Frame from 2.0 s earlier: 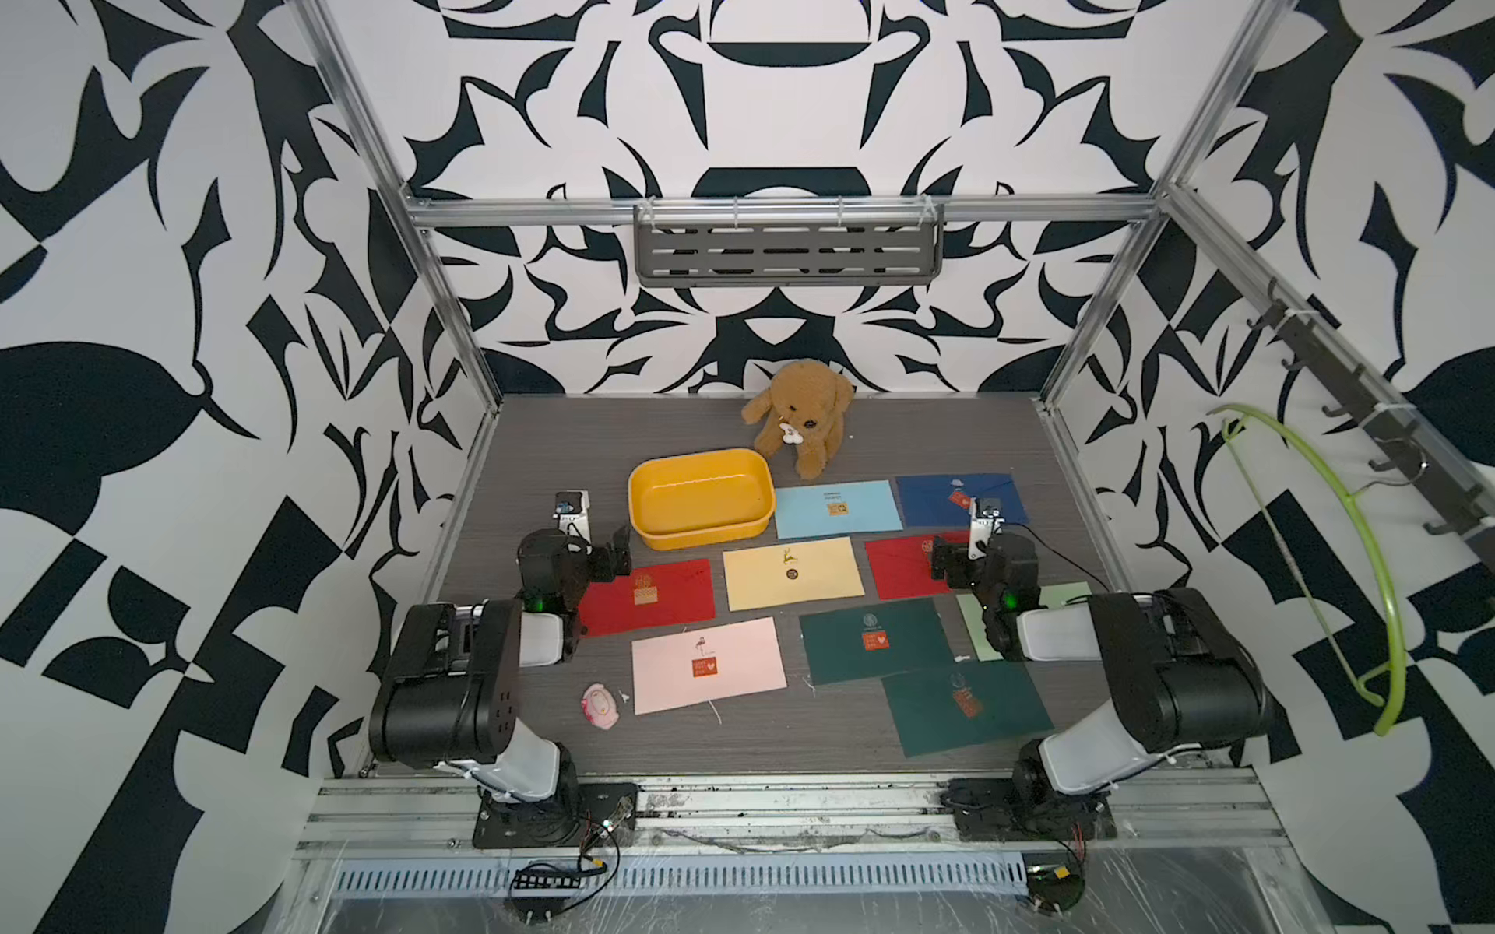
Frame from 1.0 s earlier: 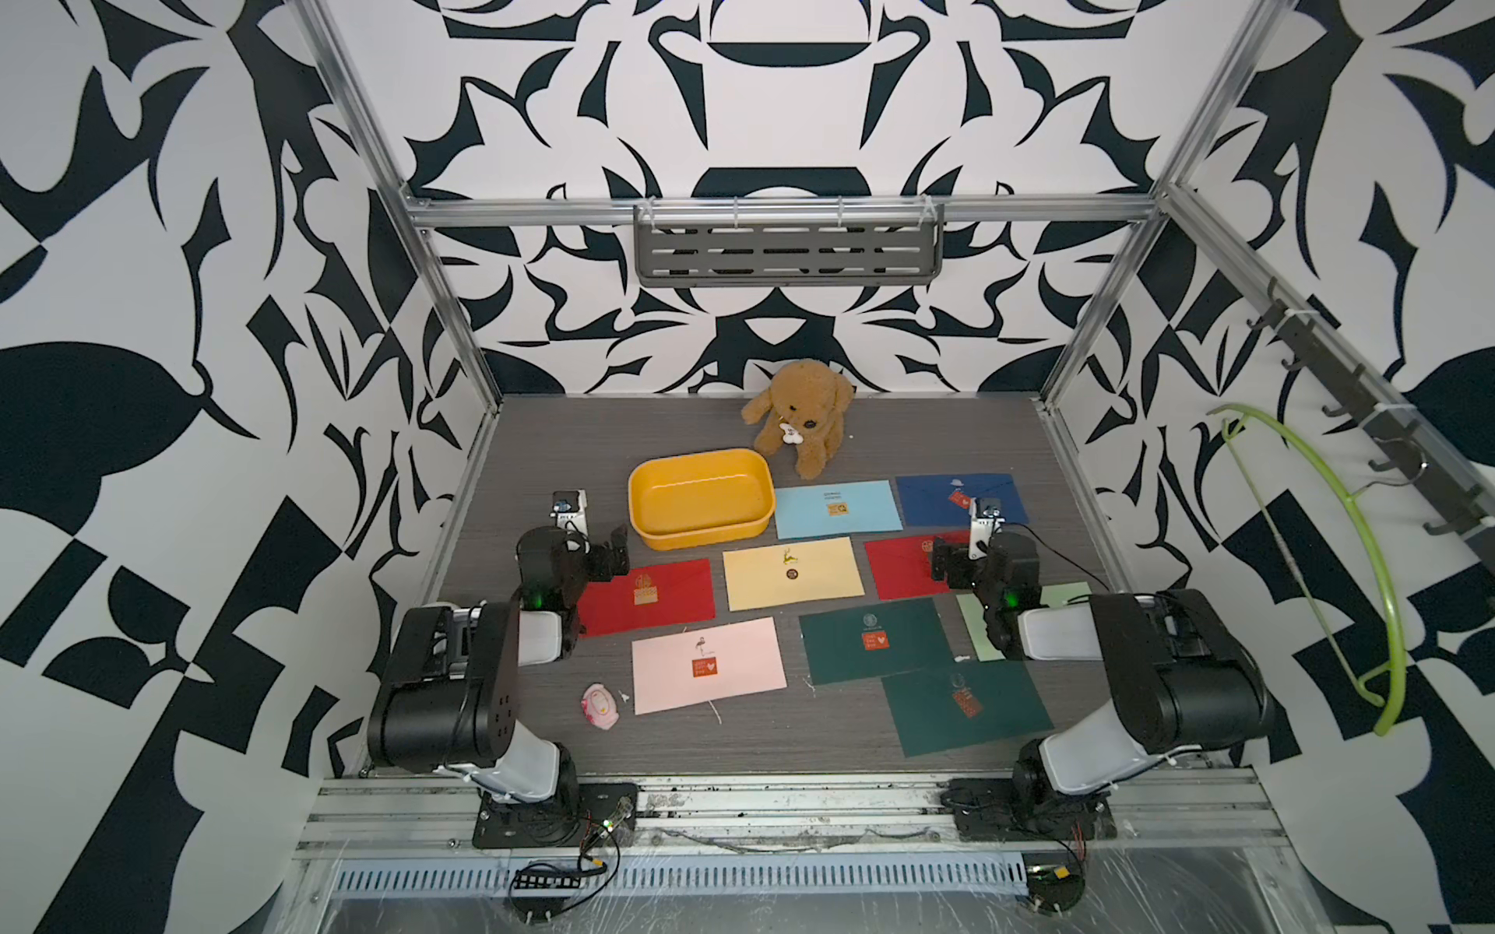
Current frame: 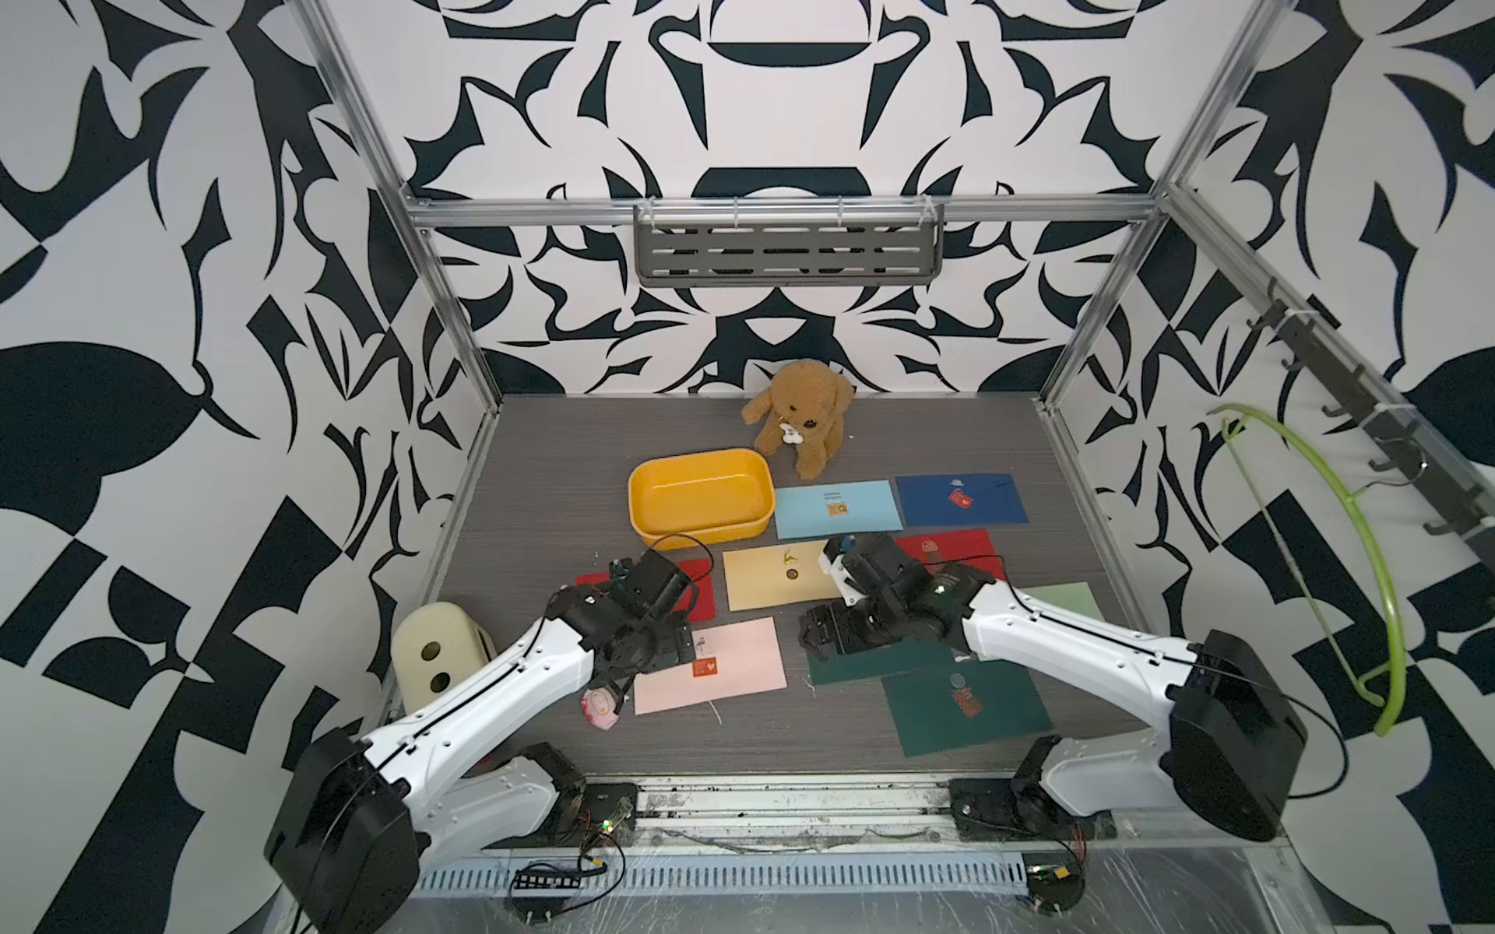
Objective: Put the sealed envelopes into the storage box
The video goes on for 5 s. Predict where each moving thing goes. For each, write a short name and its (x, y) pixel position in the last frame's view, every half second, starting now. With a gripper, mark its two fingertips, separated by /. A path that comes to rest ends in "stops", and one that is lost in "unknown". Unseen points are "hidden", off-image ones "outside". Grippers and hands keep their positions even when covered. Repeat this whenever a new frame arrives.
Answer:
pink envelope: (708, 665) (708, 665) (708, 665) (708, 665) (708, 665) (708, 661) (708, 661) (722, 637) (764, 602) (762, 600) (750, 599)
robot's left gripper: (616, 661)/(681, 644) (657, 675)/(714, 656) (660, 677)/(715, 655) (660, 677)/(715, 654) (659, 679)/(714, 655) (659, 679)/(714, 657) (661, 676)/(719, 654) (677, 603)/(739, 605) (696, 582)/(733, 616) (727, 561)/(746, 585) (740, 564)/(748, 582)
robot's right gripper: (802, 640)/(846, 632) (780, 677)/(818, 676) (772, 676)/(806, 681) (765, 680)/(793, 687) (763, 676)/(784, 684) (764, 669)/(777, 674) (773, 670)/(773, 670) (784, 638)/(784, 638) (813, 596)/(813, 596) (818, 587)/(818, 587) (813, 577)/(813, 576)

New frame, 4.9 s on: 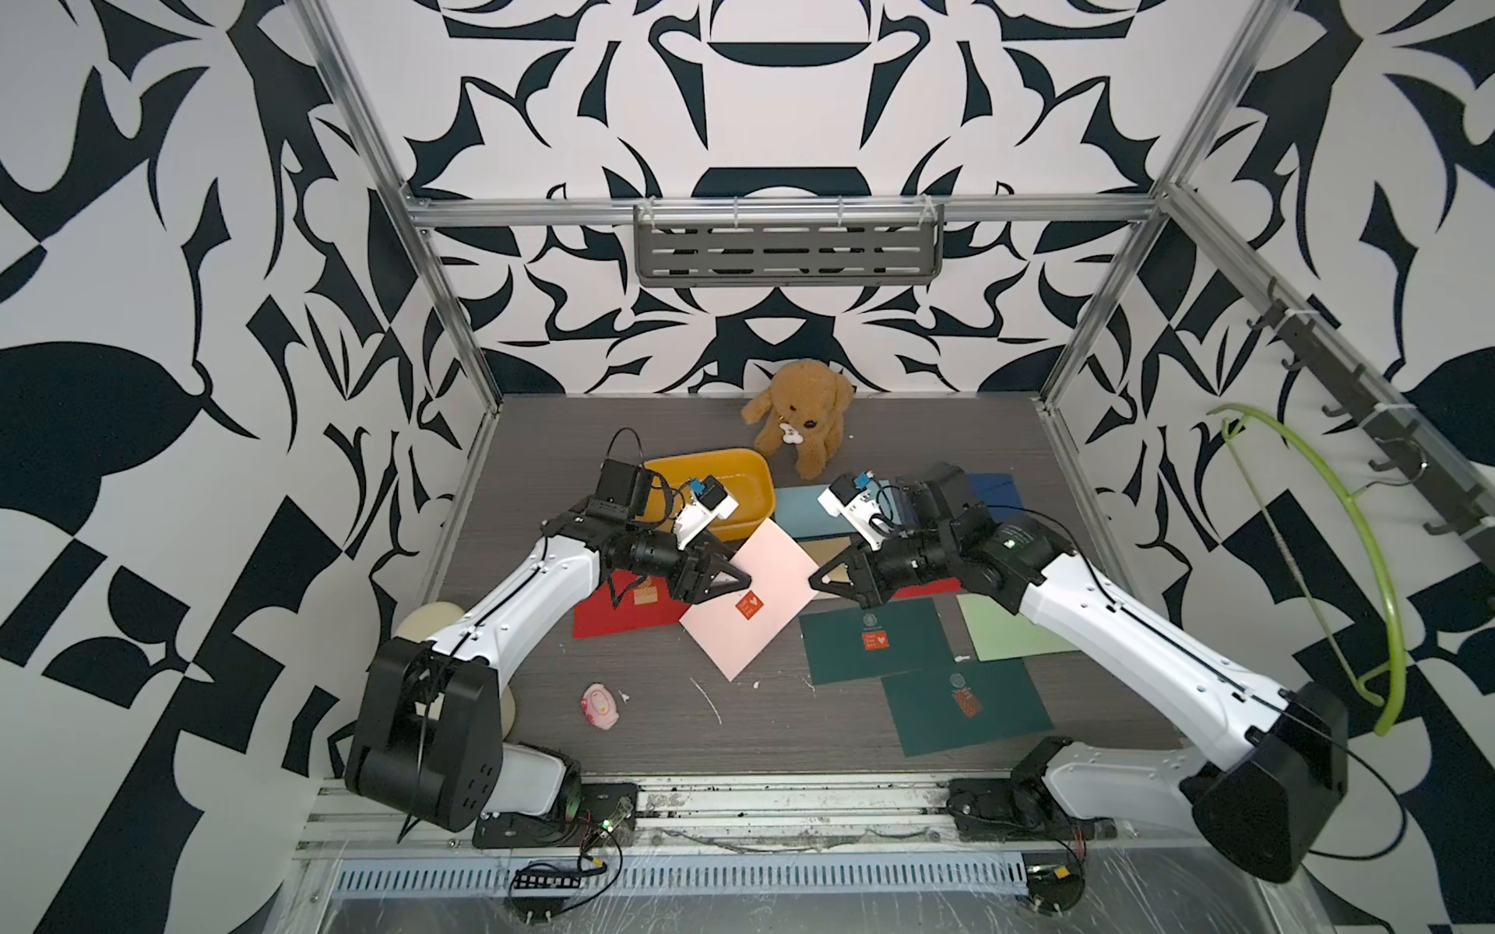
pink envelope: (752, 600) (740, 593) (705, 537) (665, 522) (647, 523) (645, 521) (658, 488) (696, 499) (713, 551) stops
yellow storage box: (701, 497) (701, 497) (701, 497) (701, 497) (701, 497) (705, 501) (711, 501) (718, 544) (728, 555) stops
robot's left gripper: (738, 561)/(748, 583) (742, 576)/(742, 577) (715, 527)/(716, 528) (672, 499)/(672, 499) (656, 503)/(657, 504) (655, 502)/(656, 503) (666, 459)/(667, 460) (706, 482)/(707, 483) (720, 526)/(720, 526) (725, 532)/(726, 533) (710, 502)/(748, 529)
robot's right gripper: (814, 582)/(814, 581) (809, 570)/(809, 570) (827, 539)/(848, 535) (796, 502)/(821, 503) (763, 501)/(784, 501) (769, 494)/(772, 495) (771, 472)/(775, 472) (792, 514)/(796, 513) (798, 515)/(801, 513) (791, 523)/(794, 521) (788, 528)/(791, 527)

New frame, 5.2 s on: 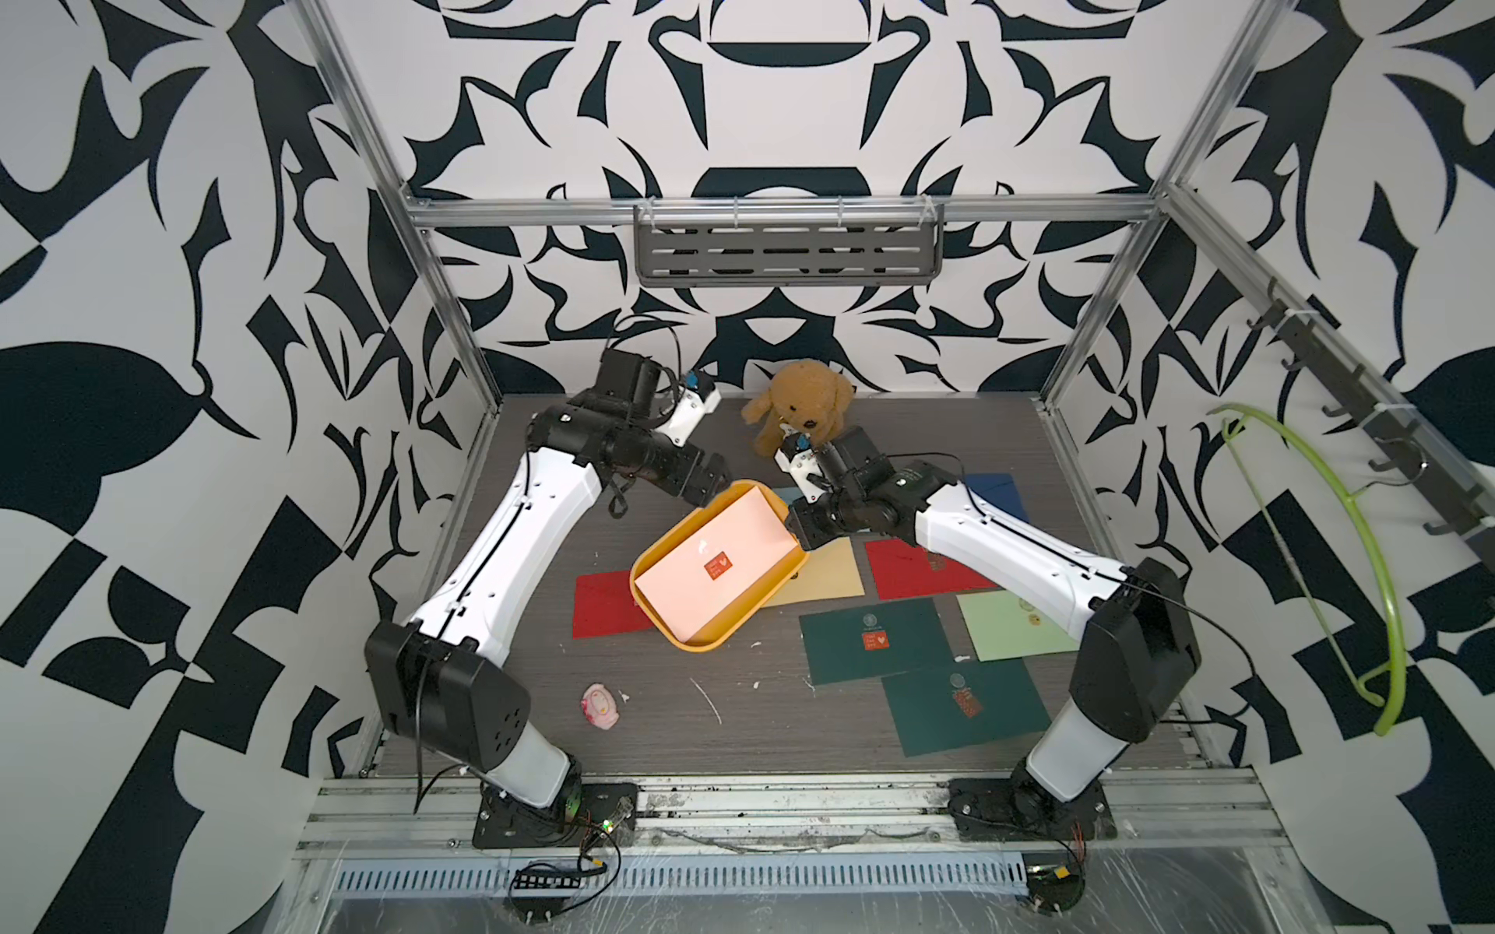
pink envelope: (717, 563) (700, 516) (689, 497) stops
yellow storage box: (720, 565) (703, 518) (691, 500) stops
robot's left gripper: (676, 453)/(727, 481) (574, 427)/(636, 418) (548, 535)/(611, 516) (549, 564)/(610, 538) (573, 592)/(633, 569) (617, 597)/(672, 584) (615, 615)/(669, 602) stops
robot's right gripper: (788, 525)/(792, 523) (777, 508)/(780, 508) (755, 491)/(759, 492) (753, 500)/(757, 500) (747, 488)/(775, 491) (731, 599)/(761, 596) (703, 616)/(731, 619) (695, 606)/(719, 613) stops

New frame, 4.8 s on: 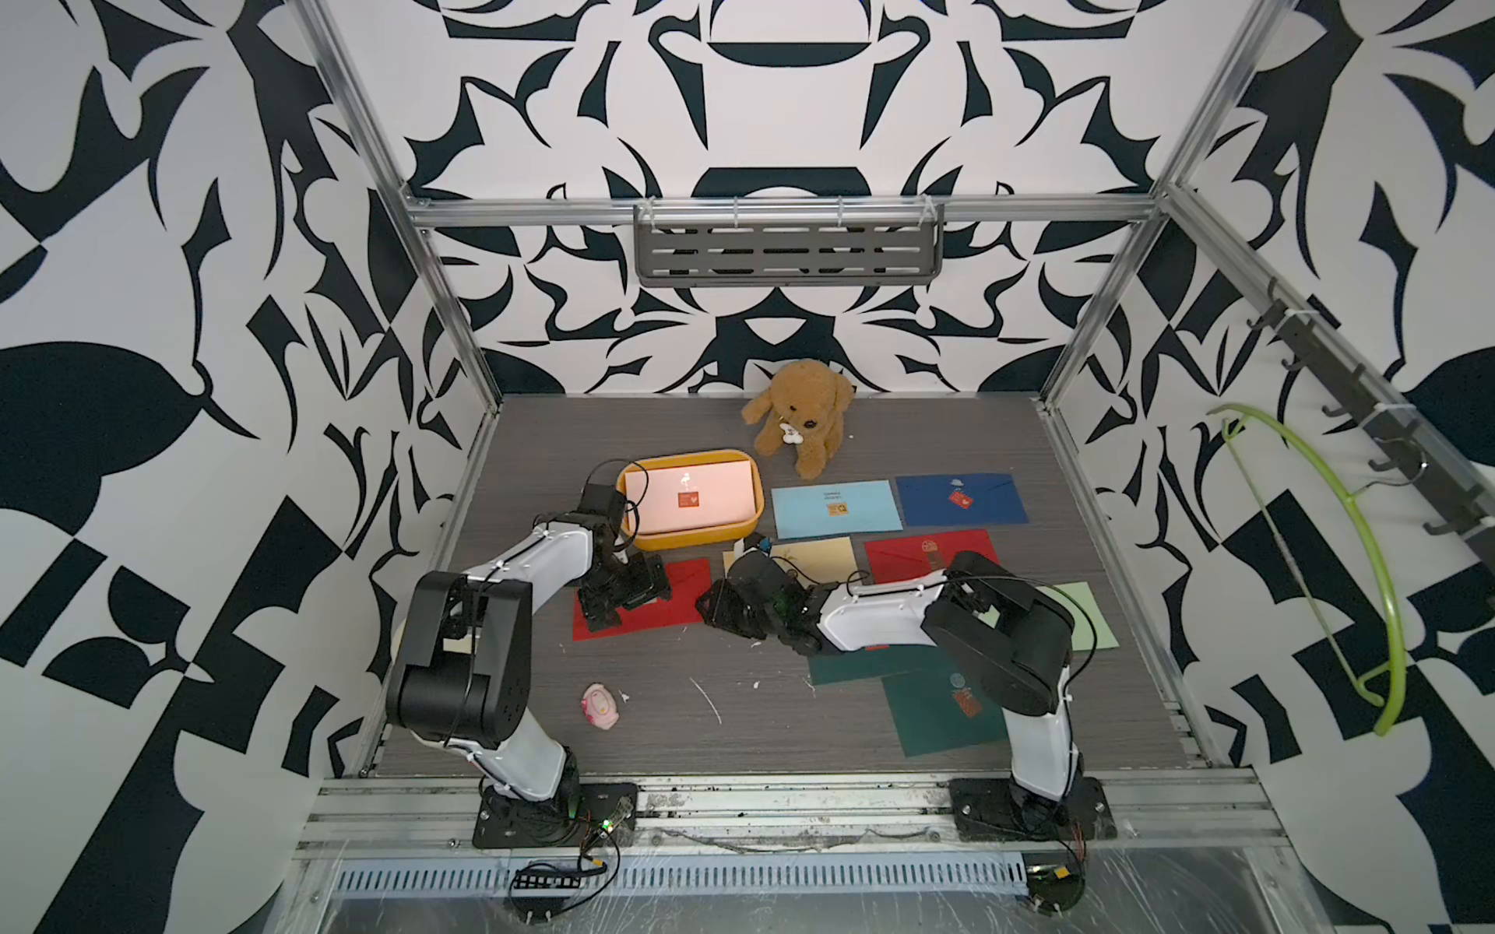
red envelope: (642, 598) (642, 598) (642, 598) (640, 598) (640, 598) (640, 598) (645, 595) (687, 591) (715, 591) (710, 588) (715, 570)
robot's left gripper: (622, 621)/(670, 597) (625, 621)/(672, 595) (625, 621)/(673, 595) (628, 622)/(674, 596) (628, 622)/(674, 596) (630, 626)/(679, 600) (626, 564)/(678, 549) (640, 540)/(680, 544) (683, 548)/(708, 566) (691, 550)/(714, 571) (705, 559)/(717, 573)
robot's right gripper: (697, 604)/(713, 610) (697, 610)/(717, 618) (695, 612)/(715, 621) (692, 605)/(706, 611) (700, 599)/(708, 602) (706, 596)/(706, 596) (707, 587)/(707, 587) (737, 579)/(737, 579) (760, 564)/(760, 564) (760, 555)/(760, 555) (769, 530)/(769, 530)

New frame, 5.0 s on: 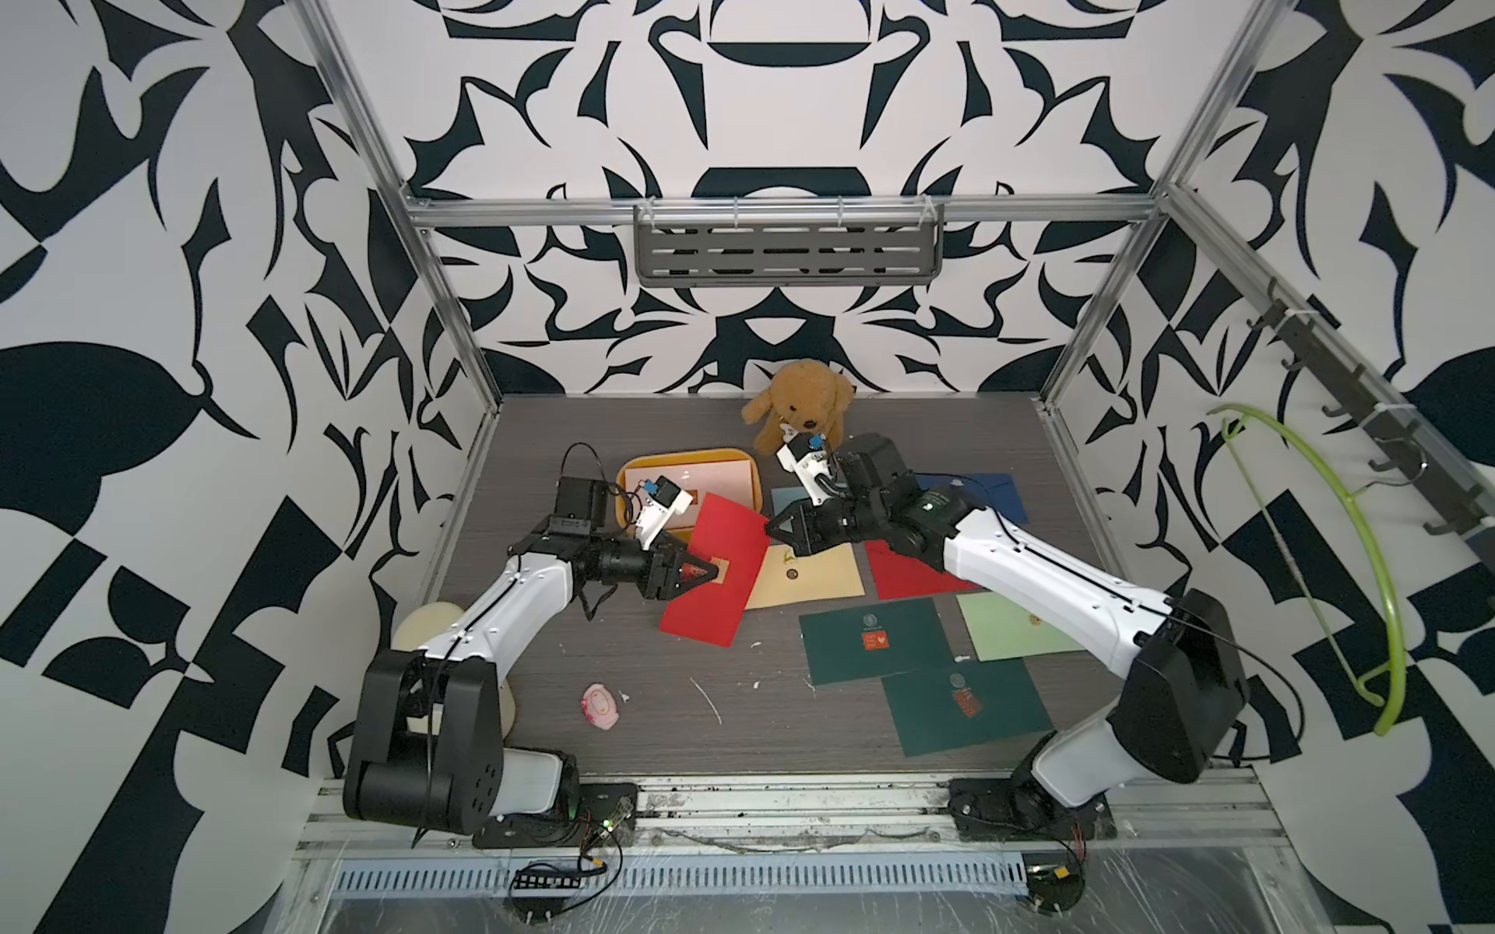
pink envelope: (689, 495) (689, 495) (689, 495) (689, 495) (688, 496) (683, 499) (676, 526) (696, 580) (703, 591) (701, 589) (694, 579)
red envelope: (715, 570) (707, 567) (681, 530) (660, 522) (652, 518) (649, 509) (665, 499) (691, 542) (698, 578) (697, 584) (692, 572)
yellow storage box: (689, 497) (689, 497) (689, 497) (689, 497) (688, 499) (683, 501) (676, 527) (696, 576) (703, 588) (701, 587) (694, 570)
robot's left gripper: (705, 559)/(717, 573) (709, 562)/(710, 563) (675, 516)/(676, 517) (650, 512)/(651, 512) (648, 509)/(649, 510) (645, 499)/(646, 499) (661, 476)/(661, 476) (695, 527)/(696, 528) (701, 564)/(702, 565) (696, 574)/(700, 576) (679, 552)/(697, 561)
robot's right gripper: (769, 530)/(769, 530) (770, 522)/(771, 522) (782, 502)/(805, 503) (762, 509)/(785, 513) (751, 505)/(765, 508) (748, 498)/(751, 499) (747, 505)/(750, 505) (772, 531)/(775, 530) stops

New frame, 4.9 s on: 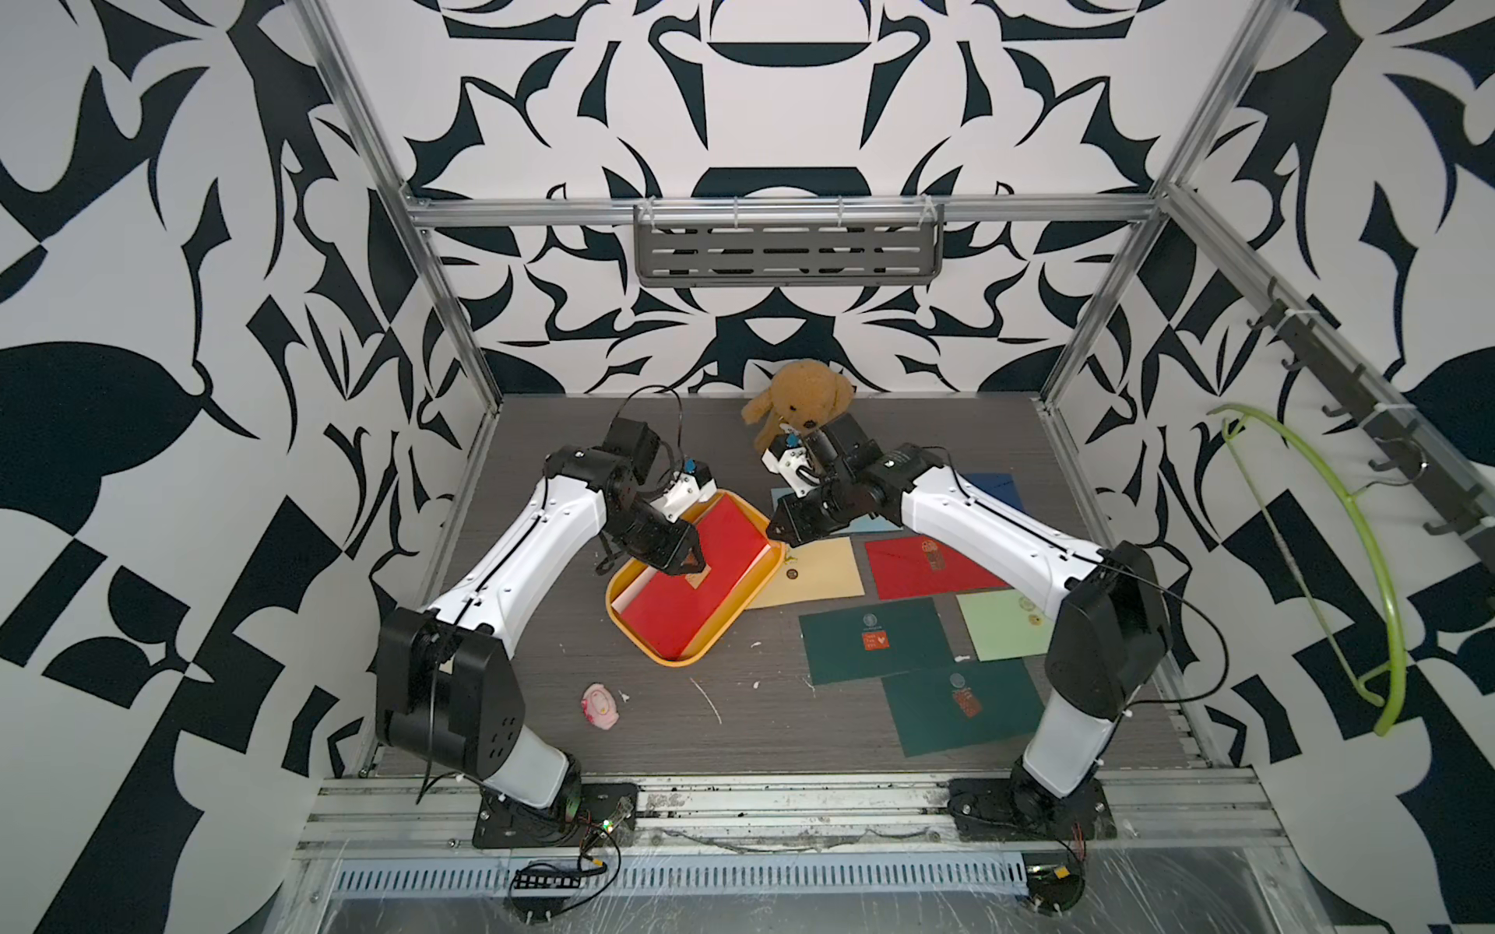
red envelope: (694, 579) (686, 554) (681, 530) (678, 509) stops
yellow storage box: (696, 577) (686, 553) (681, 531) (678, 511) stops
robot's left gripper: (689, 563)/(702, 568) (644, 488)/(688, 506) (589, 436)/(657, 448) (587, 510)/(653, 508) (631, 593)/(691, 573) (695, 609)/(739, 592) (712, 606)/(751, 590) (724, 599)/(760, 584) (720, 603)/(754, 588) stops
robot's right gripper: (770, 534)/(773, 534) (767, 528)/(770, 528) (754, 512)/(757, 512) (745, 502)/(748, 503) (741, 496)/(762, 502) (790, 534)/(793, 535) (802, 566)/(803, 566) (799, 567)/(799, 567) (796, 569)/(796, 569) stops

